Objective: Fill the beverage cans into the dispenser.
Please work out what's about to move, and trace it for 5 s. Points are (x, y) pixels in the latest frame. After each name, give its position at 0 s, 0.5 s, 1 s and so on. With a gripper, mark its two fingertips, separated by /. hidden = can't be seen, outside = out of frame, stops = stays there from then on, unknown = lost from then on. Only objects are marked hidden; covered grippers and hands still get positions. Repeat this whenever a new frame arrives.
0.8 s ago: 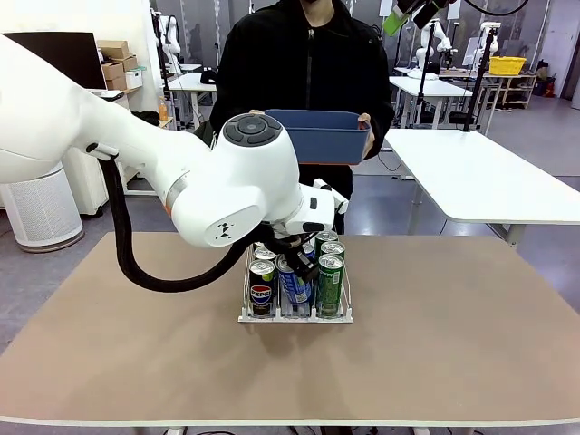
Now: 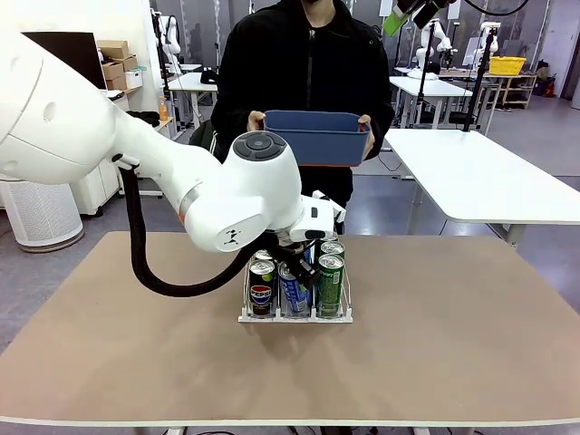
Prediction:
robot's left gripper: (305, 285)/(289, 269) (307, 285)/(291, 269) (308, 286)/(292, 270) (313, 285)/(288, 261) (314, 264)/(286, 237) (318, 261)/(291, 233) (317, 262)/(289, 235) (317, 261)/(290, 234) (318, 261)/(290, 234) (302, 226)/(277, 199) (232, 153)/(216, 127)

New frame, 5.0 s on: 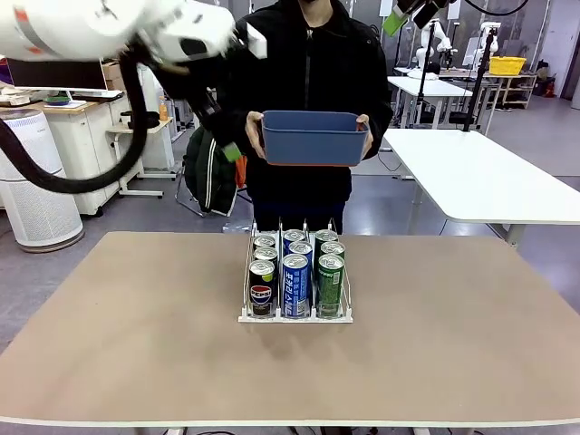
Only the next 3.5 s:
robot's left gripper: (232, 153)/(216, 127) (202, 97)/(181, 75) (208, 102)/(189, 79) (207, 58)/(181, 47) outside (187, 5)/outside (184, 2)/outside (185, 1)/outside

